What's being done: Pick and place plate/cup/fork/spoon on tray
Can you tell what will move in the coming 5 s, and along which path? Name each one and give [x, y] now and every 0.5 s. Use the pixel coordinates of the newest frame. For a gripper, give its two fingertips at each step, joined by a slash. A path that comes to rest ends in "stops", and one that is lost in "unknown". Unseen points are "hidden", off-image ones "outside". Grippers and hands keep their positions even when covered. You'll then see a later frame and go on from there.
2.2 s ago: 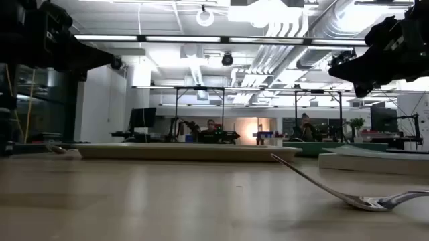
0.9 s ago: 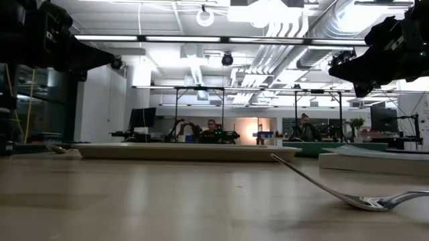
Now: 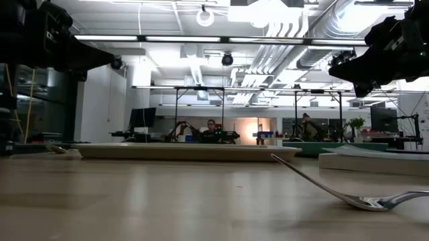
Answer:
robot's left gripper: [114, 58]/[114, 58] [114, 58]/[114, 58] [114, 58]/[114, 58] [114, 58]/[114, 58] [114, 58]/[114, 58] [114, 58]/[114, 58] [114, 58]/[114, 58] [114, 58]/[114, 58] [119, 28]/[118, 24] [162, 38]/[164, 32] [148, 31]/[135, 12]

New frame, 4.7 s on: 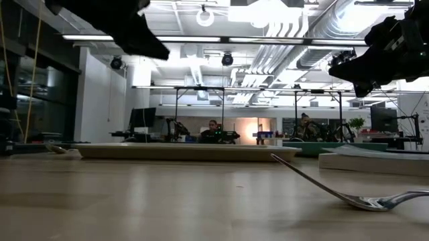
blue textured cup: hidden hidden hidden hidden hidden hidden hidden [61, 33] [141, 84] [157, 116] [155, 120]
robot's left gripper: [168, 59]/[169, 55] [102, 13]/outside outside outside outside outside outside [119, 12]/[119, 12] [156, 84]/[156, 84] [148, 114]/[148, 114] [141, 115]/[141, 115]

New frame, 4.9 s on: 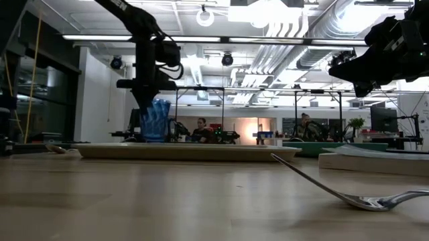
blue textured cup: [155, 120] [153, 120] [153, 120] [152, 120] [152, 120] [152, 121] [151, 121] [151, 121] [151, 122] [151, 127] [144, 128]
robot's left gripper: [144, 114]/[144, 114] [143, 116]/[143, 116] [143, 116]/[143, 116] [143, 116]/[143, 116] [142, 116]/[142, 116] [141, 117]/[141, 117] [142, 117]/[142, 117] [143, 117]/[143, 117] [141, 117]/[141, 117] [142, 124]/[142, 124] [133, 125]/[133, 125]

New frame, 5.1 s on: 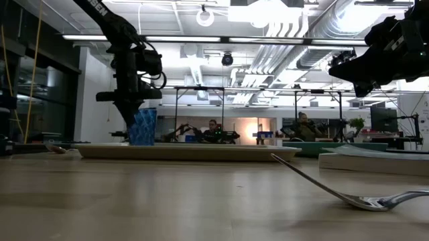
robot's left gripper: [130, 125]/[130, 125] [130, 125]/[131, 125] [132, 124]/[138, 124] [129, 110]/[138, 109] [150, 58]/[157, 55] [152, 12]/[153, 2] outside outside outside [136, 3]/outside [136, 3]/outside
robot's right gripper: [329, 74]/[329, 74] [329, 74]/[329, 74] [329, 74]/[329, 74] [329, 74]/[329, 74] [329, 74]/[329, 74] [329, 74]/[329, 74] [329, 74]/[329, 74] [329, 31]/[329, 31] [299, 8]/[299, 8] [287, 69]/[288, 69] [299, 125]/[311, 126]

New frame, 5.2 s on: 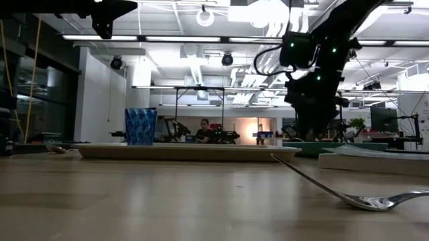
teal plate: [334, 149] [334, 149] [340, 141] [294, 115] [231, 123] [209, 140] [205, 143] stops
robot's right gripper: [302, 137]/[314, 135] [309, 152]/[318, 148] [320, 147]/[321, 146] [274, 99]/[274, 99] [216, 122]/[216, 122] [204, 146]/[204, 146] [200, 144]/[200, 144] [200, 146]/[200, 144] [212, 131]/[212, 126] [234, 108]/[233, 105] [246, 73]/[245, 71]

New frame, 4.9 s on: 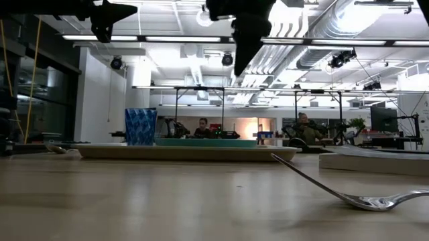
robot's left gripper: [136, 8]/outside [137, 5]/outside [137, 4]/outside [138, 4]/outside outside [136, 6]/outside [136, 7]/outside [138, 22]/[133, 11] [96, 103]/[104, 105] [79, 133]/[88, 138] [80, 149]/[89, 153]
robot's right gripper: [238, 75]/[238, 74] [281, 51]/[283, 53] [296, 33]/[297, 39] [295, 42]/[297, 46] [295, 44]/[297, 49] [294, 39]/[295, 45] stops

